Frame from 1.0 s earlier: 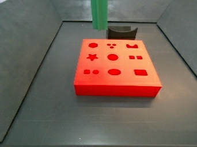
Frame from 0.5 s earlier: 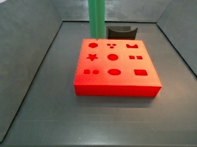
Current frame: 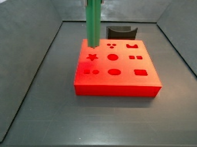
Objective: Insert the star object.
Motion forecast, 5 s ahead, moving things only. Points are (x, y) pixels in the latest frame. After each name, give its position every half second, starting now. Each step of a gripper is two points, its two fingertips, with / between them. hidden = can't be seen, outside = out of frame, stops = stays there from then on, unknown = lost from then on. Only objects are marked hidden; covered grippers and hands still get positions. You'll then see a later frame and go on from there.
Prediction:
green star peg: (93, 18) (93, 20) (95, 18) (98, 20) (92, 22) (93, 26) (93, 30) (93, 33) (93, 34) (92, 35) (92, 37)
gripper: (99, 2)/(85, 4) (98, 5)/(84, 7) (102, 2)/(87, 3) (103, 3)/(88, 5) (98, 7)/(83, 9) (96, 16)/(82, 17) (97, 20)/(83, 22) (99, 21)/(85, 23) (97, 21)/(83, 23) (97, 21)/(83, 23) (98, 25)/(84, 27)

